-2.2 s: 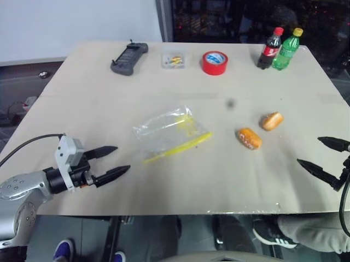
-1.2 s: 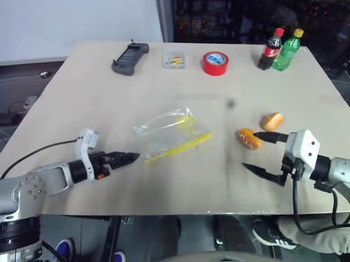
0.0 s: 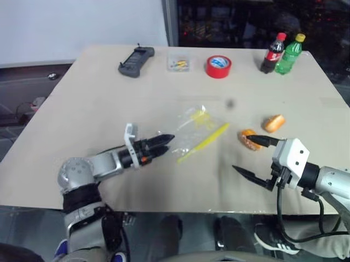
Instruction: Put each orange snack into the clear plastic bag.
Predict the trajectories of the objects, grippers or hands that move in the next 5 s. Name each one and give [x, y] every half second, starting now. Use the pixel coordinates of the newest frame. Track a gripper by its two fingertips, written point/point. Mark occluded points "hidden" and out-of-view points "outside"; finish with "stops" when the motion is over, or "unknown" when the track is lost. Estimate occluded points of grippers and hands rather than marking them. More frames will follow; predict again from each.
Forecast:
clear plastic bag with yellow zipper: [191, 132] [203, 127] [209, 123] [215, 119] [221, 115] [223, 110] [200, 122] [191, 127] [201, 124] [200, 119] [193, 114]
left gripper: [175, 136]/[170, 148] [190, 129]/[182, 143] [196, 122]/[190, 136] [202, 118]/[196, 130] [210, 117]/[201, 126] [206, 116]/[200, 122] [182, 127]/[177, 135] [174, 130]/[169, 139] [185, 123]/[181, 130] [185, 117]/[182, 120] [182, 110]/[179, 113]
right gripper: [232, 165]/[246, 137] [232, 166]/[246, 138] [232, 166]/[247, 138] [232, 166]/[246, 138] [231, 166]/[246, 138] [230, 163]/[246, 136] [226, 165]/[241, 137] [223, 165]/[238, 138] [221, 157]/[236, 131] [211, 147]/[224, 123] [204, 138]/[211, 117]

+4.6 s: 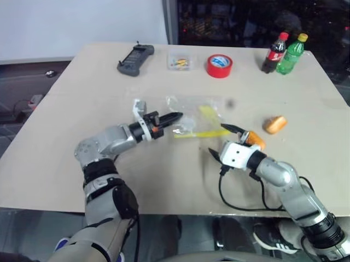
clear plastic bag with yellow zipper: [197, 117] [192, 113] [188, 115] [186, 114] [185, 113] [187, 112] [189, 109] [189, 108] [189, 108] [190, 108] [192, 110]
left gripper: [183, 114]/[181, 116] [181, 109]/[179, 112] [168, 118]/[158, 117] [178, 127]/[162, 119] [191, 129]/[175, 116] [184, 122]/[177, 116] [180, 119]/[178, 115] [180, 117]/[178, 114] [180, 117]/[178, 114] [181, 117]/[179, 115] [181, 121]/[180, 118]
right gripper: [208, 148]/[220, 124] [203, 135]/[209, 116] [208, 120]/[212, 108] [208, 111]/[211, 105] [204, 110]/[206, 106] [201, 112]/[204, 107] [201, 115]/[212, 107] [195, 115]/[213, 103] [191, 116]/[208, 102] [186, 118]/[204, 103] [183, 121]/[204, 105]

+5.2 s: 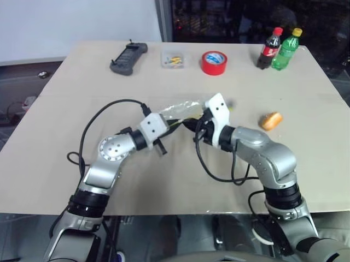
clear plastic bag with yellow zipper: [192, 111] [192, 111] [193, 111] [192, 112] [191, 116] [186, 114] [189, 109] [190, 109] [193, 113] [192, 121] [189, 118]
orange bread roll with sprinkles: hidden hidden hidden hidden [245, 137] [247, 137] [249, 137] [255, 139] [223, 124] [210, 125] [205, 118]
left gripper: [182, 122]/[180, 120] [183, 122]/[181, 120] [184, 124]/[181, 121] [185, 127]/[184, 123] [184, 133]/[183, 130] [182, 128]/[180, 125] [181, 121]/[179, 119] [182, 121]/[180, 118] [185, 124]/[184, 122] [190, 137]/[188, 134] [187, 135]/[185, 131]
right gripper: [182, 122]/[203, 106] [186, 121]/[206, 106] [184, 120]/[206, 107] [191, 117]/[205, 108] [199, 123]/[203, 111] [197, 134]/[204, 106] [235, 140]/[251, 124] [247, 141]/[259, 132] [212, 127]/[225, 117] [201, 128]/[214, 117] [200, 124]/[213, 111]

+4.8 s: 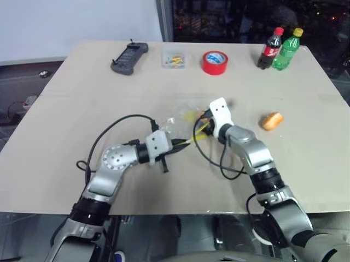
clear plastic bag with yellow zipper: [189, 123] [190, 112] [189, 111] [189, 111] [186, 112] [181, 114] [175, 111] [171, 110] [184, 103] [208, 105] [210, 115]
orange bread roll with sprinkles: [206, 118] [203, 117] [205, 118] [206, 118] [207, 117] [202, 115] [197, 116] [193, 117] [203, 105] [219, 107] [223, 118]
plain orange bread roll: [272, 121] [272, 121] [271, 122] [249, 119] [217, 122] [195, 120] [186, 114] [182, 113] [190, 104] [206, 105] [210, 114]
left gripper: [190, 144]/[189, 140] [181, 122]/[178, 119] [184, 118]/[182, 116] [184, 119]/[181, 116] [185, 122]/[182, 119] [182, 127]/[180, 124] [175, 119]/[171, 116] [170, 114]/[166, 111] [173, 105]/[170, 102] [190, 102]/[187, 99] [194, 111]/[192, 108]
right gripper: [199, 124]/[207, 112] [203, 122]/[221, 110] [259, 123]/[268, 111] [241, 120]/[253, 115] [211, 125]/[225, 121] [188, 125]/[202, 116] [199, 127]/[213, 113] [199, 128]/[205, 114] [212, 111]/[213, 104] [235, 108]/[236, 104] [229, 120]/[232, 112]

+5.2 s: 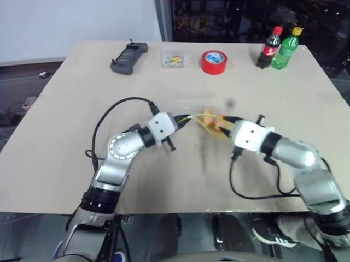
clear plastic bag with yellow zipper: [205, 120] [204, 123] [200, 124] [199, 126] [198, 126] stops
left gripper: [191, 118]/[190, 115] [191, 121]/[190, 118] [190, 124]/[188, 121] [187, 123]/[185, 120] [187, 123]/[185, 120] [186, 124]/[185, 120] [186, 123]/[185, 119] [186, 123]/[186, 119] [186, 122]/[185, 118] [185, 122]/[184, 117] [184, 125]/[185, 120]
right gripper: [219, 127]/[223, 117] [191, 121]/[194, 111] [187, 129]/[188, 119] [184, 128]/[184, 118] [184, 127]/[183, 118] [184, 127]/[184, 118] [183, 127]/[184, 117] [183, 128]/[185, 115] [184, 124]/[185, 118] [184, 123]/[184, 119] [182, 127]/[183, 116]

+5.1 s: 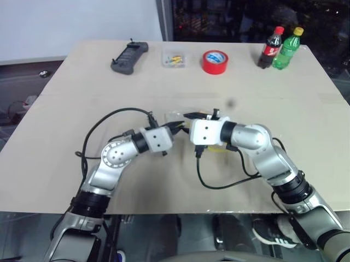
clear plastic bag with yellow zipper: [196, 127] [196, 127] [196, 127] [195, 127] [194, 127] [194, 127] [197, 121] [199, 107] [195, 97] [194, 107] [196, 111]
orange bread roll with sprinkles: hidden hidden hidden hidden hidden hidden [213, 120] [211, 112] [205, 108] [203, 115] [203, 117]
plain orange bread roll: [203, 119] [202, 119] [202, 119] [202, 119] [202, 119] [201, 119] [201, 116] [198, 111] [192, 103] [191, 109] [191, 112]
left gripper: [184, 126]/[185, 121] [184, 126]/[184, 122] [183, 126]/[183, 121] [183, 126]/[183, 121] [182, 126]/[183, 121] [182, 126]/[183, 121] [182, 118]/[182, 113] [179, 101]/[177, 97] [182, 77]/[180, 73] [181, 92]/[179, 89] [177, 100]/[176, 97]
right gripper: [181, 128]/[183, 115] [182, 126]/[182, 120] [183, 127]/[183, 122] [182, 132]/[184, 118] [182, 129]/[184, 120] [183, 127]/[183, 122] [205, 120]/[205, 117] [237, 107]/[239, 102] [236, 96]/[242, 88] [213, 117]/[223, 104] [207, 123]/[215, 110]

